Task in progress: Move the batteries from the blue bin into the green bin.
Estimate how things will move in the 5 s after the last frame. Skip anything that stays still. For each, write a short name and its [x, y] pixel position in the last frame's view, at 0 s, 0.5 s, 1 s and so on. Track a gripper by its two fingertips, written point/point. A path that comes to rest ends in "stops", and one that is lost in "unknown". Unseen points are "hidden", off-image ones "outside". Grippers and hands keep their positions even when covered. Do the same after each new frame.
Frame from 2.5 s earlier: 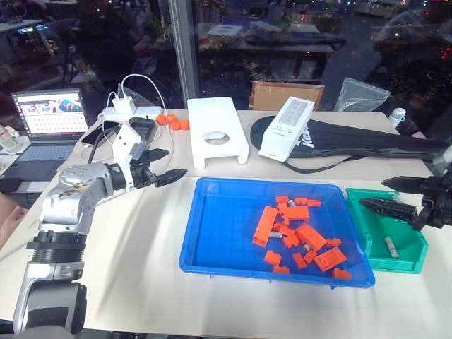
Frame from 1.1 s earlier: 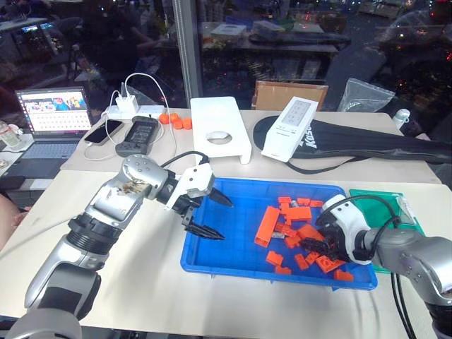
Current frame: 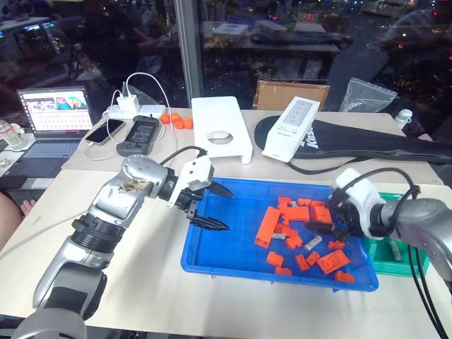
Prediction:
grey battery: [313, 243] [313, 243] [314, 242] [379, 192] hidden [379, 234] [379, 234] [379, 234] hidden hidden [379, 234]
T-shaped orange block: [295, 213] [295, 213] [295, 213] [295, 213] [295, 213] [295, 213] [295, 213] [286, 214] [264, 215] [242, 217] [238, 217]
left gripper: [234, 197]/[230, 228] [234, 203]/[228, 234] [234, 203]/[228, 234] [248, 201]/[242, 234] [246, 184]/[245, 216] [238, 184]/[238, 216] [233, 192]/[232, 224] [229, 197]/[227, 228] [229, 197]/[227, 229] stops
right gripper: [322, 206]/[304, 224] [316, 232]/[297, 246] [310, 239]/[301, 246] [367, 190]/[358, 196] [388, 214]/[379, 220] [363, 167]/[337, 188] [315, 186]/[309, 213] [288, 193]/[289, 222] [270, 188]/[270, 217] [253, 183]/[252, 213] [293, 183]/[282, 209]

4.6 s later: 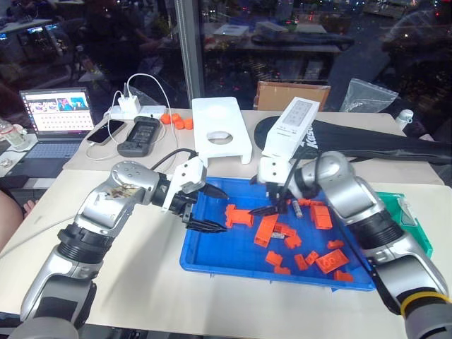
grey battery: [296, 208] [296, 208] [296, 208] [310, 199] [336, 195] [384, 214] [359, 218] hidden hidden hidden hidden
small stepped orange block: [285, 230] [285, 230] [285, 230] [285, 230] [285, 230] [285, 230] [285, 230] [285, 230] [288, 229] [303, 229] [310, 228]
left gripper: [230, 198]/[227, 230] [232, 200]/[230, 232] [232, 198]/[230, 230] [232, 197]/[230, 229] [238, 192]/[237, 223] [257, 170]/[258, 201] [242, 173]/[243, 205] [223, 190]/[221, 221] [223, 195]/[221, 226] stops
right gripper: [249, 182]/[249, 213] [304, 183]/[290, 208] [292, 200]/[280, 210] [313, 197]/[305, 205] [345, 195]/[338, 203] [397, 210]/[388, 220] [369, 197]/[352, 217] [288, 210]/[277, 234] [285, 221]/[277, 234] [301, 218]/[294, 224] [298, 214]/[291, 222]

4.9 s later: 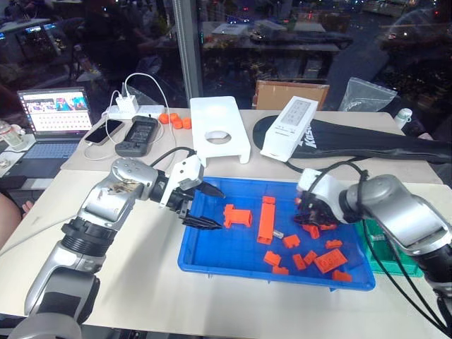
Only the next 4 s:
grey battery: [277, 233] [277, 233] [276, 233] [275, 234] hidden [315, 227] [338, 222] [366, 225] [382, 227]
left gripper: [225, 196]/[223, 227] [225, 196]/[223, 227] [225, 196]/[223, 227] [225, 196]/[222, 227] [224, 197]/[221, 228] [228, 198]/[226, 229] [236, 191]/[234, 222] [246, 179]/[246, 210] [249, 172]/[250, 204]
right gripper: [299, 213]/[293, 219] [290, 220]/[282, 235] [283, 223]/[276, 236] [276, 226]/[269, 236] [281, 228]/[276, 235] [317, 225]/[312, 233] [355, 216]/[344, 226] [396, 212]/[375, 226] [416, 206]/[389, 223]

